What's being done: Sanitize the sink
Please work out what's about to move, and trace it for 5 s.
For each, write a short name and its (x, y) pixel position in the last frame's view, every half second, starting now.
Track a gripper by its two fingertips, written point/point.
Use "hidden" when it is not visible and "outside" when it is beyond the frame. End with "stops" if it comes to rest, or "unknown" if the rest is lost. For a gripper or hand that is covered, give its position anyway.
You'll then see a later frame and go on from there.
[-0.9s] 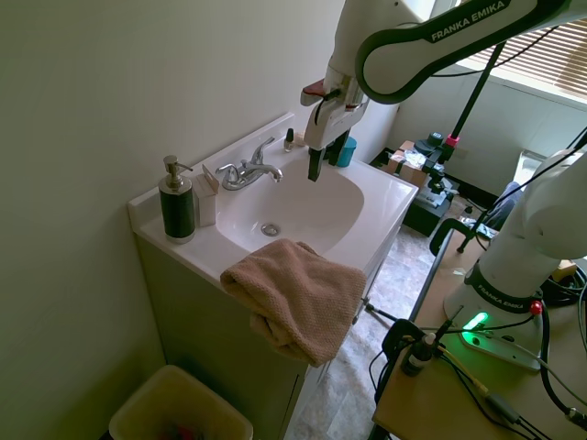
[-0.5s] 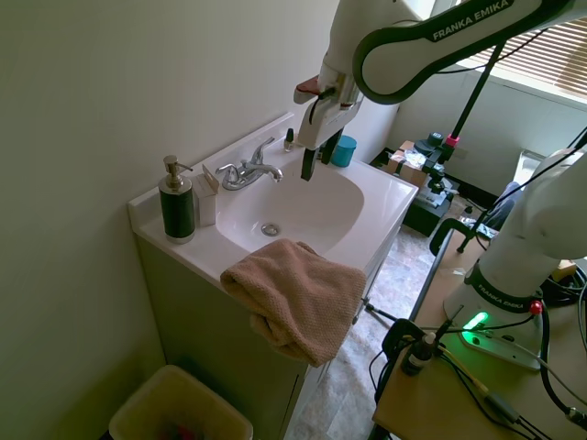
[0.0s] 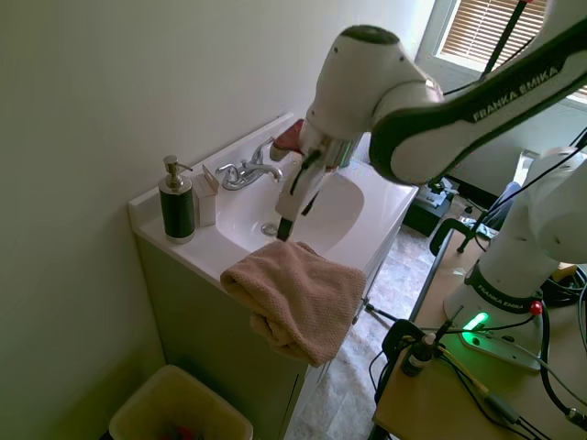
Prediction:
tan towel: (296, 297) (296, 297) (299, 285) (302, 273) (306, 259) (310, 246) (310, 232) (310, 217) (301, 227) (288, 240) (281, 242)
gripper: (303, 210)/(284, 234) (310, 258)/(291, 286) (311, 266)/(292, 295) (309, 255)/(295, 269) (306, 252)/(300, 255) (313, 244)/(311, 245) (323, 219)/(322, 221) (311, 205)/(310, 207) (298, 222)/(297, 224) (280, 245)/(278, 247) (274, 253)/(272, 254)

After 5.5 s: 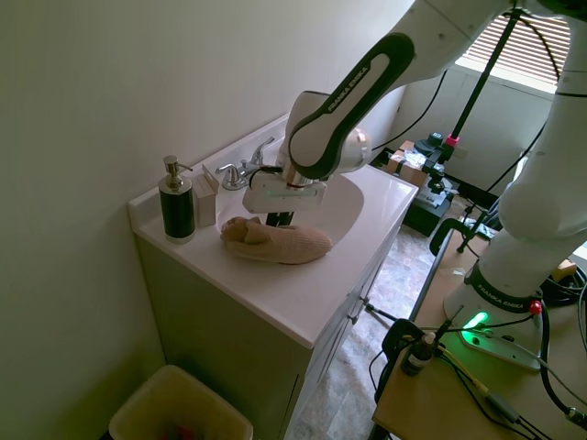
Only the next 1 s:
tan towel: (276, 242) (284, 250) (307, 281)
gripper: (270, 246)/(269, 247) (290, 235)/(289, 236) (312, 248)/(310, 250)

